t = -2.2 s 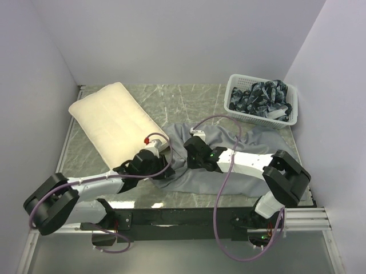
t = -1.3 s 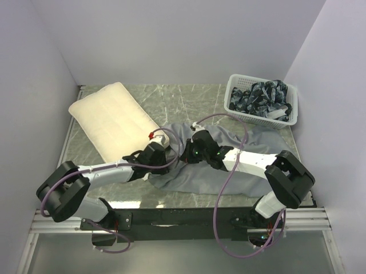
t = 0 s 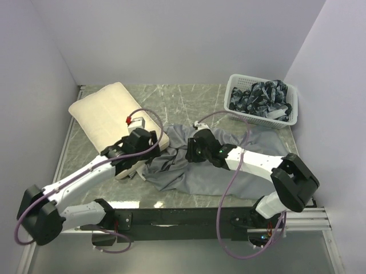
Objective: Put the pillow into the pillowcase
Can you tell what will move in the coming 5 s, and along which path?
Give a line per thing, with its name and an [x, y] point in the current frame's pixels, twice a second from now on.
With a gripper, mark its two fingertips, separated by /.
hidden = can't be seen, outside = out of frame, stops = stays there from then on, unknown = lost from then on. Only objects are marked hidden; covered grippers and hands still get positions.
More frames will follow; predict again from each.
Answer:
cream pillow: [118, 128] [118, 128] [118, 127] [120, 126] [123, 135] [127, 130] [129, 124] [130, 123] stops
robot's left gripper: [141, 152]/[159, 149] [137, 152]/[156, 152] [143, 147]/[143, 147] [140, 141]/[140, 141] [146, 159]/[146, 159] [158, 149]/[158, 149] [168, 133]/[172, 133] [139, 138]/[152, 133] [133, 156]/[149, 147] [144, 145]/[144, 145] [144, 142]/[144, 142]
robot's right gripper: [186, 156]/[191, 156] [180, 150]/[190, 147] [182, 147]/[184, 147] [180, 135]/[180, 135] [177, 135]/[177, 135] [174, 137]/[174, 137] [170, 125]/[174, 126] [185, 139]/[198, 139] [166, 154]/[175, 150] [164, 157]/[171, 153] [170, 155]/[175, 152]

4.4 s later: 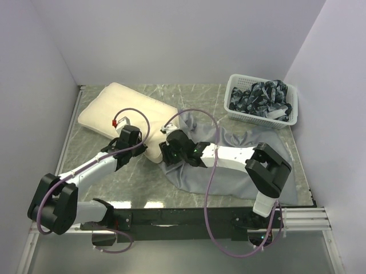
cream pillow: [130, 121] [131, 120] [132, 119] [132, 119] [133, 118] [137, 123] [138, 125] [138, 125] [147, 130] stops
robot's left gripper: [144, 145]/[144, 145] [144, 143]/[144, 143] [144, 140]/[144, 140] [145, 137]/[145, 137] [149, 138]/[149, 138] [155, 151]/[155, 151] [156, 151]/[156, 151] [157, 151]/[157, 151] [167, 157]/[167, 157] [145, 158]/[158, 149] [147, 105]/[165, 100]
robot's right gripper: [164, 159]/[171, 155] [168, 154]/[173, 152] [172, 156]/[175, 154] [169, 159]/[169, 159] [160, 171]/[160, 171] [160, 171]/[167, 167] [181, 150]/[189, 150] [178, 153]/[178, 153] [172, 150]/[172, 150] [179, 147]/[193, 146] [195, 114]/[207, 117]

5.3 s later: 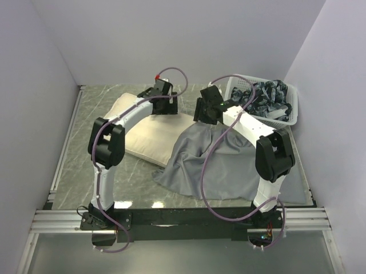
cream pillow: [148, 131] [148, 131] [148, 131] [148, 131] [148, 131] [146, 133] [144, 138] [143, 140] [142, 143] [145, 145] [143, 136]
robot's left gripper: [157, 113]/[175, 113] [167, 120]/[167, 120] [166, 129]/[166, 129] [157, 128]/[171, 125] [162, 115]/[179, 113] [170, 116]/[170, 116] [167, 121]/[167, 121] [167, 122]/[167, 122] [166, 122]/[166, 122] [168, 124]/[168, 124] [160, 112]/[163, 110]
robot's right gripper: [195, 120]/[206, 122] [196, 126]/[199, 127] [186, 114]/[186, 114] [195, 123]/[202, 125] [197, 122]/[206, 125] [197, 124]/[201, 125] [194, 121]/[202, 123] [194, 130]/[196, 131] [189, 120]/[189, 120] [173, 103]/[173, 103] [165, 117]/[171, 116]

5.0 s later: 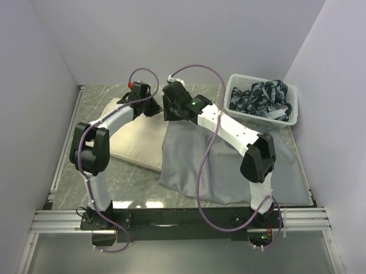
cream pillow: [143, 136] [143, 135] [143, 135] [146, 136] [150, 140] [150, 141] [147, 142] [143, 141] [139, 140] stops
grey pillowcase: [229, 160] [229, 160] [229, 160] [231, 160] [235, 161] [236, 162] [233, 162] [227, 162] [218, 163] [213, 163] [213, 163]
robot's left gripper: [160, 112]/[163, 110] [119, 119]/[132, 105] [111, 160]/[121, 144] [132, 147]/[132, 147] [137, 151]/[137, 151] [135, 152]/[135, 152] [134, 152]/[134, 152] [132, 147]/[132, 147] [132, 130]/[132, 130] [129, 139]/[129, 139] [130, 140]/[130, 140]
robot's right gripper: [165, 117]/[171, 116] [169, 132]/[180, 131] [160, 143]/[171, 141] [164, 142]/[164, 142] [160, 146]/[165, 144] [173, 156]/[182, 153] [175, 160]/[175, 159] [141, 135]/[141, 135] [150, 118]/[151, 118] [168, 160]/[184, 148] [168, 189]/[181, 171]

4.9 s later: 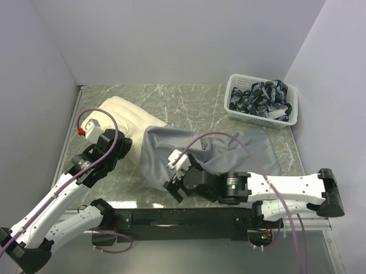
cream pillow: [136, 139] [135, 140] [138, 138] [147, 133] [146, 137] [146, 137] [152, 125] [159, 117] [163, 122] [166, 129] [166, 142]
grey pillowcase: [213, 163] [214, 162] [217, 162] [218, 164] [219, 163] [223, 160] [219, 152] [212, 149] [210, 154] [213, 156] [223, 159]
robot's left gripper: [129, 139]/[129, 139] [130, 140]/[130, 140] [130, 135]/[132, 134] [138, 127]/[138, 127] [137, 131]/[137, 131] [133, 131]/[133, 131] [125, 114]/[140, 101] [115, 124]/[129, 110] [122, 116]/[135, 104] [134, 127]/[134, 127] [140, 155]/[140, 155]
robot's right gripper: [169, 186]/[183, 169] [172, 181]/[178, 173] [178, 118]/[178, 118] [173, 168]/[185, 153] [176, 184]/[191, 168] [184, 162]/[184, 162] [195, 125]/[195, 124] [192, 108]/[205, 107] [174, 135]/[189, 132] [169, 138]/[186, 135] [177, 137]/[190, 133]

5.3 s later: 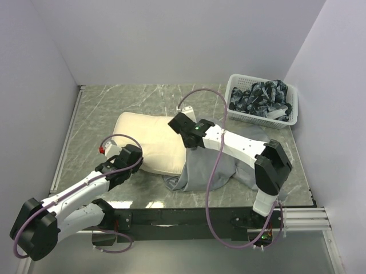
cream pillow: [165, 146] [163, 145] [161, 145] [161, 145] [161, 145] [161, 145] [160, 145] [160, 145] [160, 145] [160, 145] [175, 149]
grey pillowcase: [225, 159] [226, 160] [226, 161] [226, 161] [226, 161] [226, 161] [219, 157] [217, 157] [217, 157] [217, 158] [225, 160]
robot's left gripper: [141, 159]/[141, 159] [140, 160]/[140, 160] [138, 153]/[150, 145] [178, 159]/[189, 160] [194, 158]/[195, 158] [190, 159]/[190, 159] [163, 155]/[163, 155] [158, 160]/[158, 160] [124, 140]/[137, 127] [113, 143]/[126, 131] [139, 135]/[139, 135]
robot's right gripper: [194, 141]/[194, 141] [214, 145]/[214, 145] [203, 143]/[203, 143] [205, 143]/[205, 143] [206, 141]/[206, 141] [209, 144]/[212, 144] [207, 147]/[215, 147] [199, 147]/[214, 146] [169, 137]/[183, 134] [168, 135]/[181, 132] [167, 129]/[167, 129]

